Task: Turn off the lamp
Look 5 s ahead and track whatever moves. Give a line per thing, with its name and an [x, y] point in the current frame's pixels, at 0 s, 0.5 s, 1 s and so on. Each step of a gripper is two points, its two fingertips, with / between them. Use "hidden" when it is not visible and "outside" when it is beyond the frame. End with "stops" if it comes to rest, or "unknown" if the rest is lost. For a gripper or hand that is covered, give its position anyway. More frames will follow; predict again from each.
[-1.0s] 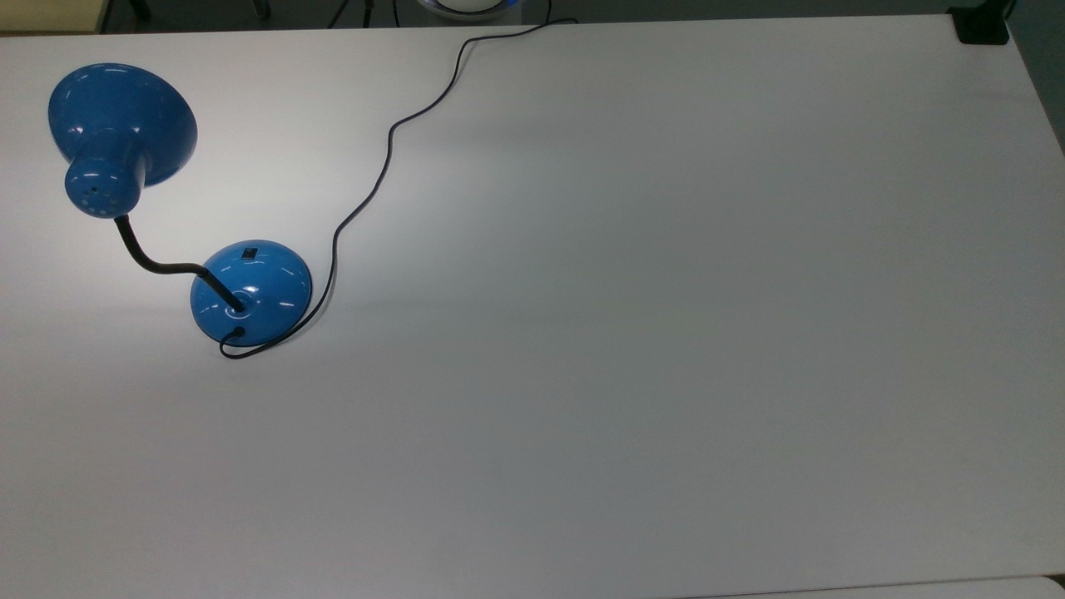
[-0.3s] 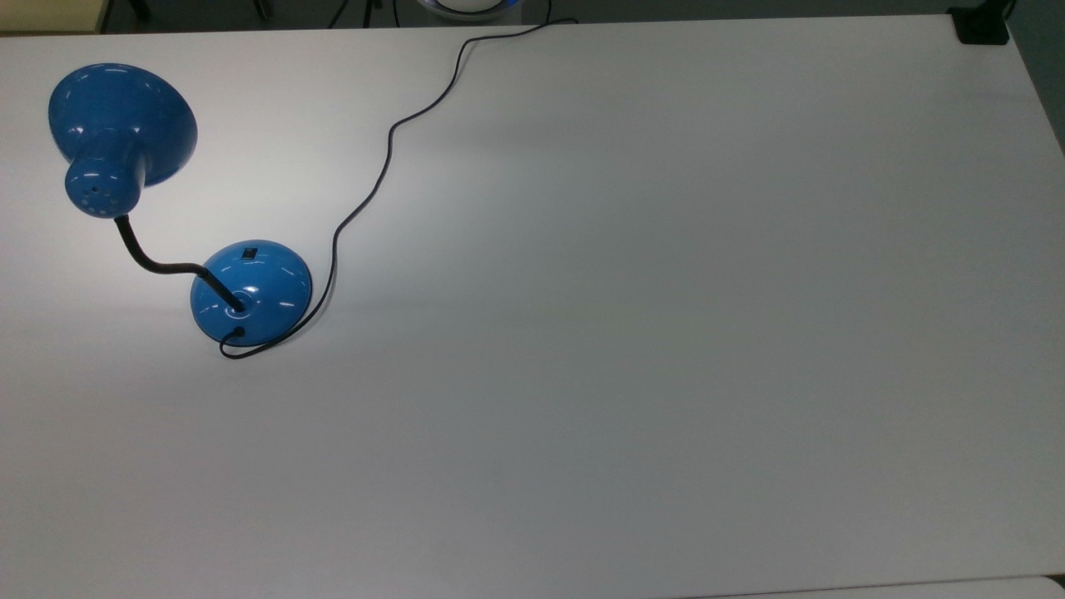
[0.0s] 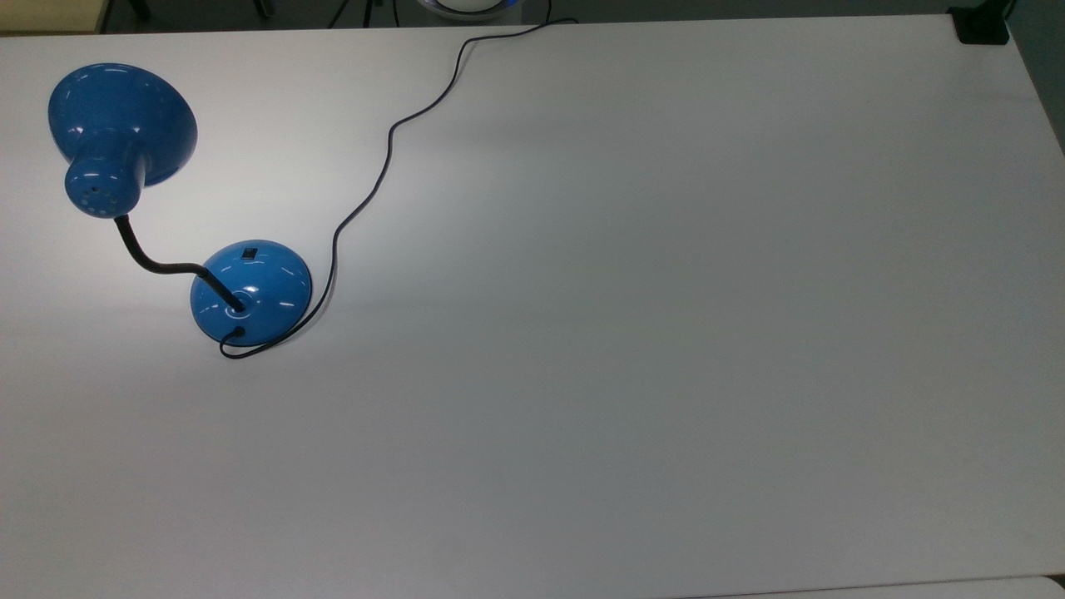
gripper: [269, 3]/outside [240, 34]/[324, 11] [245, 127]/[294, 116] [266, 169]/[267, 169] [247, 209]/[247, 209] [238, 238]/[239, 238] [244, 242]/[244, 242] [245, 247]/[245, 247] [247, 249]/[248, 249] [264, 239]/[265, 239] [225, 121]/[250, 116]

